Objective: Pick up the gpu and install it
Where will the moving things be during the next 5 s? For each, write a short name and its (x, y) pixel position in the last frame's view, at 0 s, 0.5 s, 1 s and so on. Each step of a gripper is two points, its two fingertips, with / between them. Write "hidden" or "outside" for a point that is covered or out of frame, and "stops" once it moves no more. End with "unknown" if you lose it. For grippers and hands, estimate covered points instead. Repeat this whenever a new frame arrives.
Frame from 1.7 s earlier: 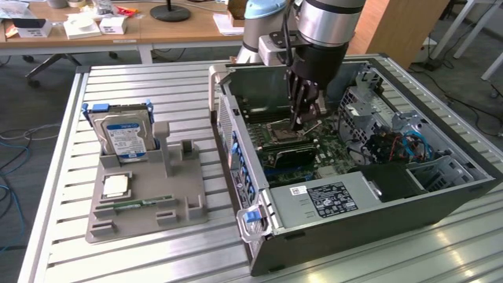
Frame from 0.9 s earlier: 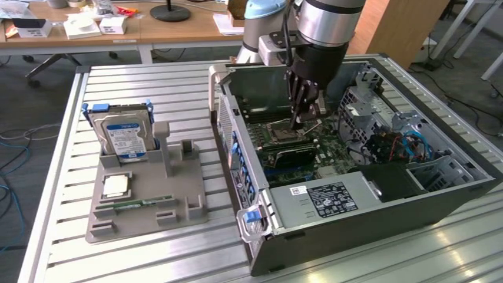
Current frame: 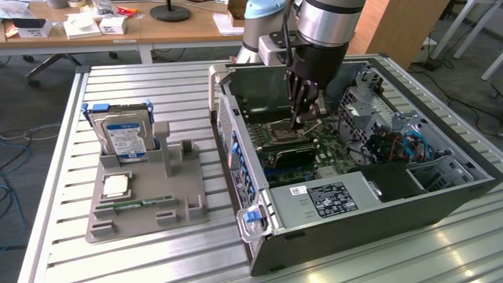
gripper: (296, 126)/(296, 126) (295, 128)/(296, 128) (294, 131)/(295, 131) (294, 133)/(294, 134) (294, 134)/(294, 134) (293, 136)/(293, 136) stops

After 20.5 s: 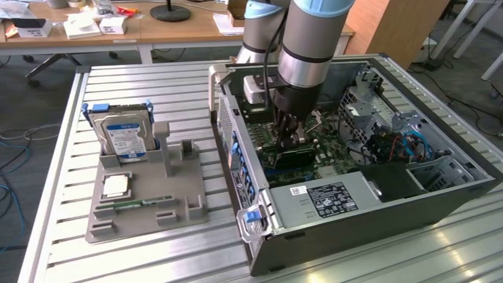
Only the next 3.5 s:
gripper: (282, 149)/(282, 149) (283, 144)/(283, 144) (284, 139)/(285, 139) (285, 138)/(285, 138) (288, 138)/(288, 138) stops

